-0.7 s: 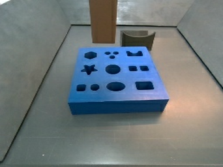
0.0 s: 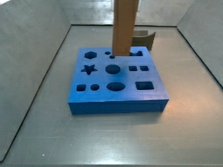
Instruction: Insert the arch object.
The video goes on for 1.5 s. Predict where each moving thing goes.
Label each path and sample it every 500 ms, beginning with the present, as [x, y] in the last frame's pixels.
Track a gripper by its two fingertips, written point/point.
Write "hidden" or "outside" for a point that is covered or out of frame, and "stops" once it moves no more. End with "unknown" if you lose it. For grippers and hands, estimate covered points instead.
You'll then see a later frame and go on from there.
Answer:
brown arch block: [124, 22] [133, 26] [139, 33] [140, 41]
robot gripper: [113, 10]/[138, 11] [123, 15]/[145, 16] [131, 23]/[152, 23] [132, 31]/[152, 32]

